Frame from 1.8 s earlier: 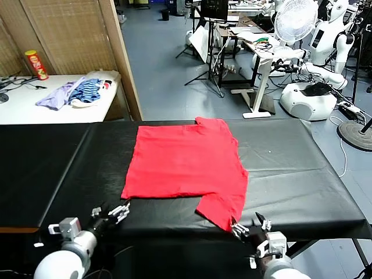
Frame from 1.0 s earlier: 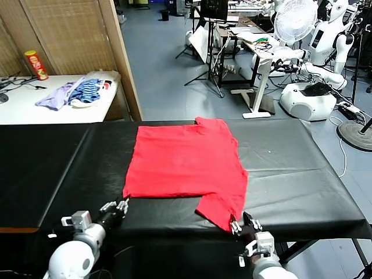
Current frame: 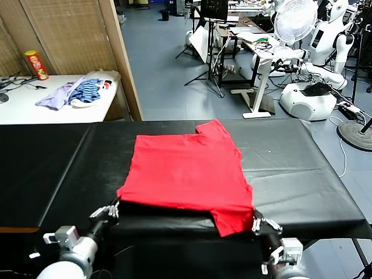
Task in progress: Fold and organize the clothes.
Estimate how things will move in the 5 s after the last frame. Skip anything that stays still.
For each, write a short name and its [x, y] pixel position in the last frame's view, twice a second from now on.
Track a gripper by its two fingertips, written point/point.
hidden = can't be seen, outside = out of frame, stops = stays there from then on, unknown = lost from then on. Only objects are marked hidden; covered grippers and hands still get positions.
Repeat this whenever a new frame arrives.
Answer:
red T-shirt: [190, 174] [187, 163] [187, 163] [187, 162] [187, 163] [183, 173] [181, 182] stops
robot's left gripper: [123, 191]/[124, 191] [122, 175]/[124, 175] [120, 174]/[134, 174] [120, 187]/[138, 185] [126, 188]/[127, 188] [117, 203]/[119, 204] [99, 216]/[119, 216] [108, 173]/[130, 173] [122, 150]/[141, 149] [130, 152]/[136, 151] [132, 146]/[133, 146]
robot's right gripper: [244, 182]/[242, 182] [235, 164]/[233, 165] [250, 174]/[229, 179] [246, 186]/[234, 189] [244, 194]/[242, 194] [242, 212]/[239, 213] [259, 196]/[237, 201] [254, 148]/[234, 151] [235, 139]/[217, 142] [221, 143]/[215, 143] [223, 133]/[221, 133]

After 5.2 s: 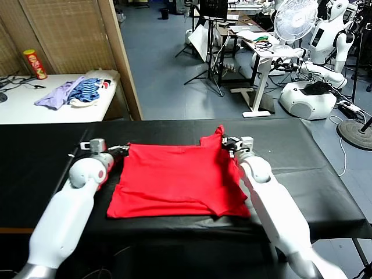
red T-shirt: [179, 180] [180, 185] [178, 193] [178, 194] [178, 194] [176, 190] [173, 190] [173, 190] [161, 189] [147, 188] [155, 189]
robot's left gripper: [128, 144]/[130, 144] [120, 164]/[121, 165] [117, 188]/[120, 189] [106, 180]/[128, 181] [119, 177]/[137, 176] [122, 173]/[124, 173] [110, 170]/[125, 170] [107, 186]/[128, 183] [117, 188]/[120, 187] [77, 177]/[80, 177] [158, 182]/[160, 182]
robot's right gripper: [226, 138]/[224, 138] [233, 165]/[231, 165] [234, 187]/[230, 188] [255, 166]/[233, 169] [241, 169]/[224, 170] [232, 170]/[230, 170] [240, 169]/[224, 170] [246, 167]/[224, 169] [247, 166]/[225, 168] [249, 168]/[226, 170] [256, 172]/[232, 173]

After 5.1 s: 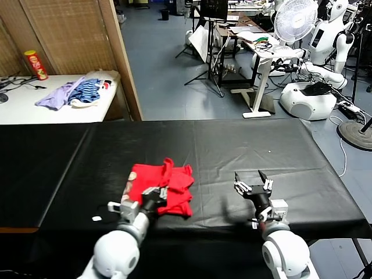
red T-shirt: [159, 189] [163, 189] [163, 190] [163, 190] [163, 189] [158, 188] [128, 179] [96, 169] [139, 184] [148, 187] [165, 180]
robot's left gripper: [168, 182]/[170, 183] [181, 181]/[184, 182] [156, 169]/[175, 166] [125, 180]/[144, 175] [132, 190]/[144, 180] [139, 186]/[140, 185] [103, 171]/[105, 171] [94, 157]/[96, 158] [170, 172]/[181, 175] [156, 160]/[179, 167] [140, 161]/[163, 166]
robot's right gripper: [255, 172]/[232, 173] [245, 171]/[223, 174] [211, 171]/[191, 177] [205, 173]/[186, 183] [218, 161]/[196, 164] [231, 159]/[208, 160] [247, 172]/[223, 174] [244, 176]/[221, 178] [229, 179]/[207, 183] [186, 191]/[169, 193] [188, 175]/[187, 176]

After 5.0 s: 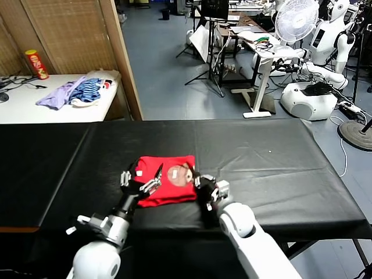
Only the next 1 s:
robot's left gripper: [140, 161]/[163, 166] [134, 171]/[156, 175] [121, 193]/[144, 196]
robot's right gripper: [188, 175]/[187, 176] [216, 164]/[201, 171] [253, 191]/[227, 196]

